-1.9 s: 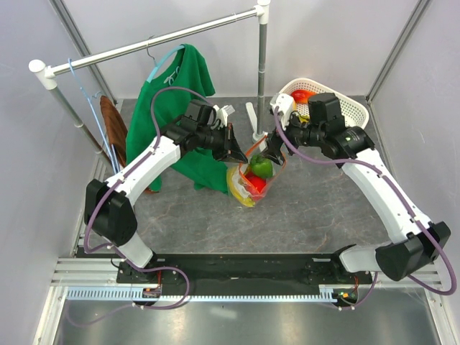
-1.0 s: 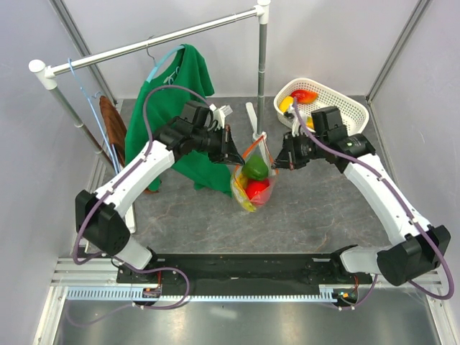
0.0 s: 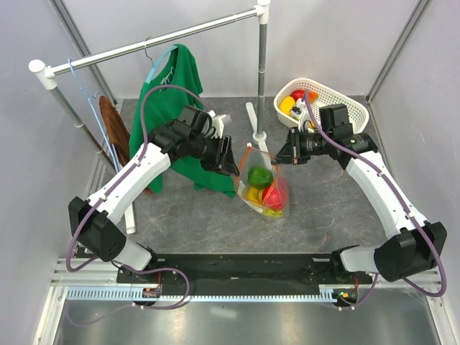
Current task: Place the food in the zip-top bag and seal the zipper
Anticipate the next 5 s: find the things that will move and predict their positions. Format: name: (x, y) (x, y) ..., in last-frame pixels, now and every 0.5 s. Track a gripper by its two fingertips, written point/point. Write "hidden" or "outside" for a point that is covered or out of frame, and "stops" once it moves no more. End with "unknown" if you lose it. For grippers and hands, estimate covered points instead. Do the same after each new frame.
yellow-green mango: (305, 122) hidden (305, 122) (305, 122) (311, 122) (318, 117) (302, 111) (266, 153) (259, 164) (247, 179) (249, 180)
red apple: (273, 196) (265, 193) (262, 195) (262, 196) (262, 196) (261, 195) (260, 195) (260, 195) (262, 196) stops
yellow banana bunch: (262, 201) (252, 201) (247, 201) stops
robot's left gripper: (231, 174)/(239, 174) (242, 177)/(242, 177) (244, 174)/(244, 174) (245, 174)/(245, 174) (244, 173)/(244, 173) (243, 172)/(243, 172) stops
robot's right gripper: (273, 162)/(273, 162) (277, 158)/(278, 158) (302, 109)/(318, 107) (300, 119)/(316, 115) (305, 124)/(316, 119) (320, 116)/(332, 114) (290, 110)/(300, 113) (260, 149)/(271, 155) (252, 158)/(266, 163) (253, 141)/(273, 142) (266, 152)/(280, 148)

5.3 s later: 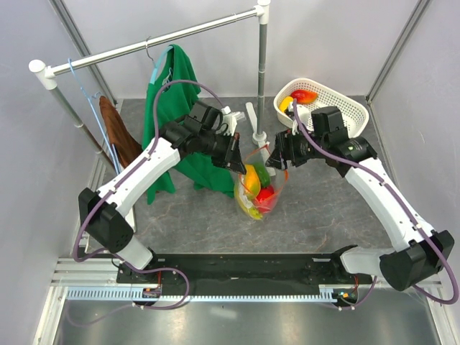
clear zip-top bag with orange zipper: (259, 184) (261, 186) (269, 191) (272, 196) (268, 196) (268, 196) (266, 196) (266, 198) stops
yellow-green mango: (251, 181) (253, 182) (261, 185) (268, 189) (267, 189) (267, 187) (265, 185) (266, 188) stops
green bell pepper: (259, 175) (262, 178) (275, 186) (280, 194) (277, 193) (278, 192) (279, 192) (280, 196) (280, 198) stops
red apple: (265, 198) (264, 202) (271, 208) (275, 213) (269, 212) (265, 212) (261, 210) (260, 212) stops
yellow banana bunch: (248, 202) (247, 203) (255, 209) (262, 213) (257, 212) (253, 211) (249, 208) stops
robot's left gripper: (246, 172)/(246, 172) (249, 172)/(249, 172) (259, 176)/(259, 176) (265, 187)/(268, 190) (265, 188)/(265, 188) (263, 187)/(263, 187) (260, 185)/(260, 185) (262, 186)/(262, 186) (262, 186)/(262, 186) (262, 186)/(262, 186) (265, 172)/(265, 180)
robot's right gripper: (267, 163)/(281, 157) (280, 176)/(289, 168) (276, 186)/(276, 186) (276, 184)/(276, 184) (276, 185)/(279, 186) (291, 184)/(306, 163) (306, 178)/(317, 161) (302, 182)/(306, 168) (300, 179)/(302, 171) (300, 177)/(301, 173) (300, 177)/(300, 177)

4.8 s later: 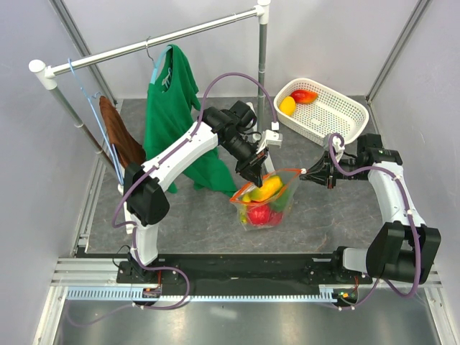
green bell pepper: (279, 199) (279, 200) (281, 200) (281, 201) (283, 201) (285, 200) (285, 198) (285, 198) (285, 198) stops
yellow banana bunch: (248, 207) (247, 207) (252, 212) (252, 213) (253, 212) (254, 211) (254, 209) (254, 207) (254, 204) stops
robot's left gripper: (262, 185)/(262, 186) (286, 166)/(286, 179) (300, 168)/(301, 181) (298, 172)/(300, 186) (299, 164)/(302, 179) (303, 166)/(306, 177) (306, 171)/(307, 174) (301, 175)/(302, 176) (284, 180)/(284, 180) (259, 188)/(259, 189) (235, 193)/(235, 194)

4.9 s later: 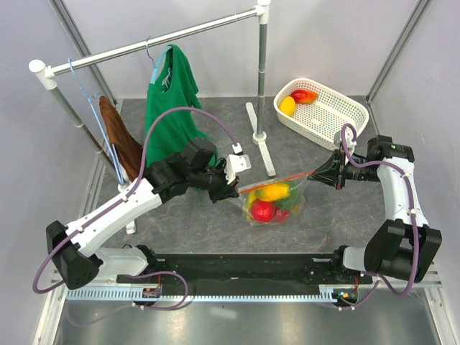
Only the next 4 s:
clear zip-top bag with orange zipper: (272, 199) (272, 199) (272, 201) (272, 202) (269, 198) (252, 189) (249, 196) (253, 204) (253, 204)
yellow-green mango: (273, 192) (272, 192) (274, 194) (275, 195) (269, 191) (254, 185) hidden hidden (252, 210)
green bell pepper: (288, 197) (288, 197) (289, 198) (289, 198) (286, 195) (270, 182) hidden hidden (267, 201)
red apple: (263, 211) (262, 210) (265, 213) (266, 215) (262, 211) (244, 200) hidden hidden (248, 199)
yellow banana bunch: (256, 202) (256, 202) (257, 205) (258, 207) (255, 202) (240, 191) stops
robot's left gripper: (238, 193)/(239, 194) (229, 195)/(230, 196) (234, 186)/(236, 198) (263, 191)/(265, 204) (267, 193)/(267, 193) (251, 165)/(251, 165) (247, 220)/(247, 222) (265, 191)/(268, 218) (252, 150)/(265, 170)
robot's right gripper: (308, 175)/(308, 175) (308, 176)/(308, 176) (308, 177)/(308, 177) (308, 177)/(308, 177) (307, 178)/(307, 175) (307, 165)/(309, 153) (308, 164)/(310, 155) (308, 168)/(319, 167) (304, 160)/(324, 155)

